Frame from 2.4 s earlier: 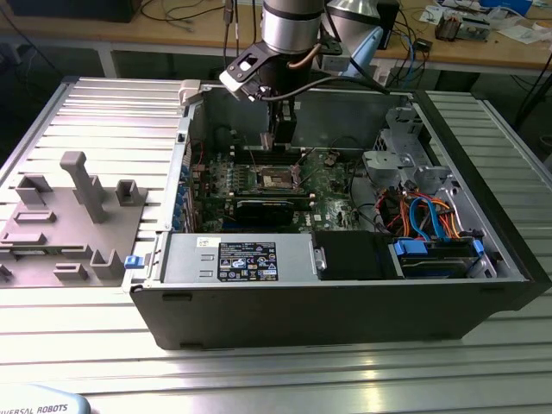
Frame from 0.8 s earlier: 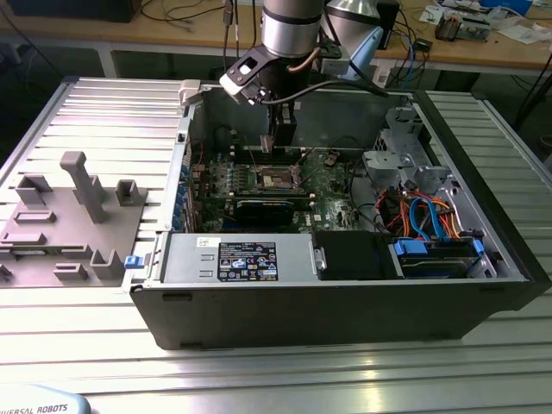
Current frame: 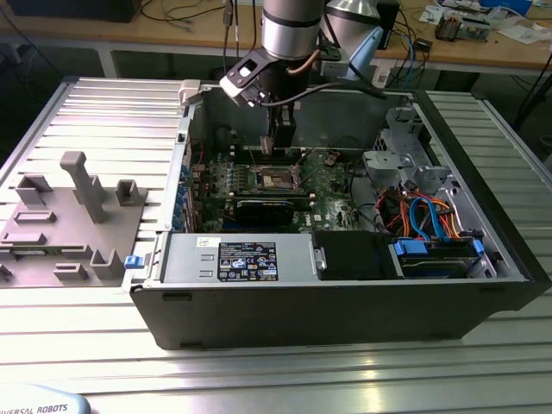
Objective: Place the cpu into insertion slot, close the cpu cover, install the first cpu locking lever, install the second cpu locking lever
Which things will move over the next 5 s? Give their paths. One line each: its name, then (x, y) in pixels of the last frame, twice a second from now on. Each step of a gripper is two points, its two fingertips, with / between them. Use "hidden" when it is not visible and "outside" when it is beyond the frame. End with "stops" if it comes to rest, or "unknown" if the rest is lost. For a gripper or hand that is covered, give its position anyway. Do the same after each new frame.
silver cpu chip: (274, 145) (274, 146) (274, 148) (274, 149) (274, 151) (275, 153) (275, 155) (275, 157) (275, 163) (276, 169) (276, 171)
gripper: (277, 156)/(275, 139) (277, 158)/(274, 141) (277, 159)/(274, 142) (277, 160)/(274, 144) (277, 162)/(274, 145) (277, 164)/(275, 147) (278, 167)/(275, 150) (278, 169)/(275, 153) (279, 176)/(277, 160) (278, 179)/(277, 162) (278, 181)/(277, 164)

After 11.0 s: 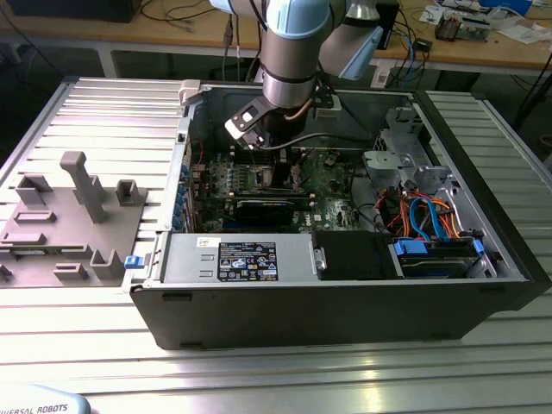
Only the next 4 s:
gripper: (277, 186)/(276, 167) (277, 186)/(276, 167) (277, 184)/(275, 165) (277, 180)/(276, 161) (277, 179)/(276, 160) (277, 174)/(276, 168) (277, 172)/(277, 172) stops

